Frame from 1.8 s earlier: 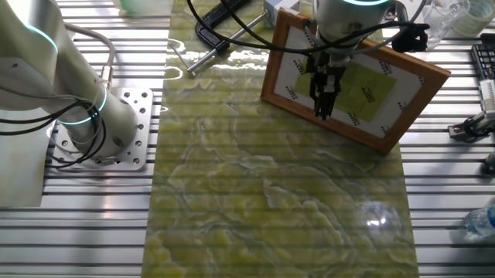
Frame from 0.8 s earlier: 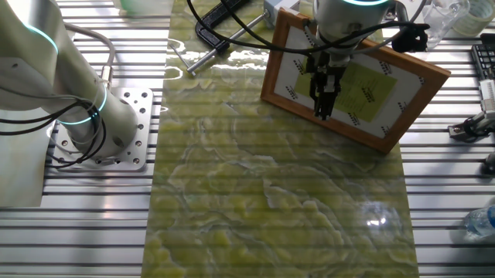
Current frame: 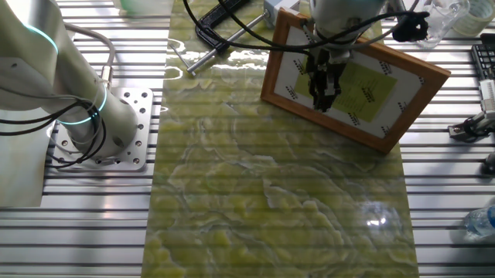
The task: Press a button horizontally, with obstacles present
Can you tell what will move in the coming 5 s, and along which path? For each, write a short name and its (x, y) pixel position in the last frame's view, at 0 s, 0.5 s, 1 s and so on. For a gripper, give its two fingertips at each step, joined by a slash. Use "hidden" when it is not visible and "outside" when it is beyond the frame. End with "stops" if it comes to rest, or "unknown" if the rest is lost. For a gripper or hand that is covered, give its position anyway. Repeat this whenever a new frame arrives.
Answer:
gripper: (313, 83)/(318, 108) (316, 91)/(318, 98) (319, 91)/(319, 91) (320, 89)/(320, 89) (330, 75)/(330, 75) (352, 47)/(352, 47) (359, 31)/(359, 31) (361, 17)/(361, 17) (358, 16)/(358, 16) (361, 21)/(361, 21) (362, 21)/(362, 21)

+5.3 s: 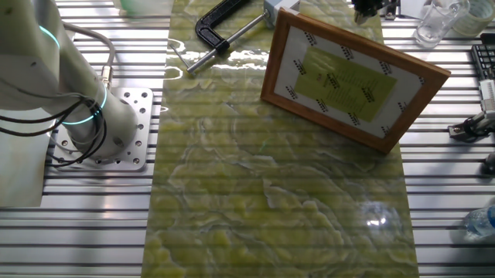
gripper: (360, 22)/(360, 22) (360, 21)/(360, 21) (361, 21)/(361, 21) (353, 16)/(353, 16) (343, 11)/(343, 11) (343, 16)/(343, 16) (346, 14)/(346, 14) (345, 14)/(345, 14) (337, 7)/(337, 7) outside/(331, 8) outside/(330, 14)

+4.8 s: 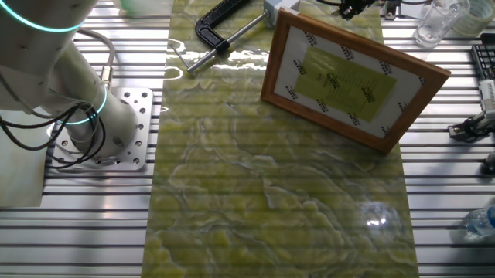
gripper: outside/(332, 11) outside/(330, 16) outside/(334, 19) outside/(328, 14) outside/(315, 10) outside/(316, 11) outside/(319, 13) outside/(311, 16) outside/(301, 19) outside/(297, 16) outside/(295, 18)

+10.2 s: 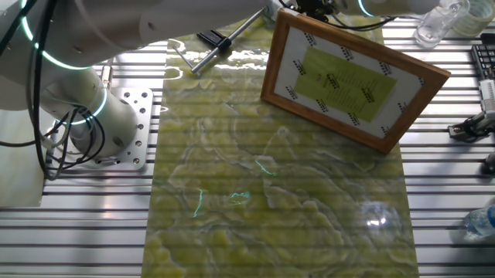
gripper: outside/(290, 11) outside/(291, 11) outside/(294, 13) outside/(301, 12) outside/(308, 1) outside outside outside outside outside outside

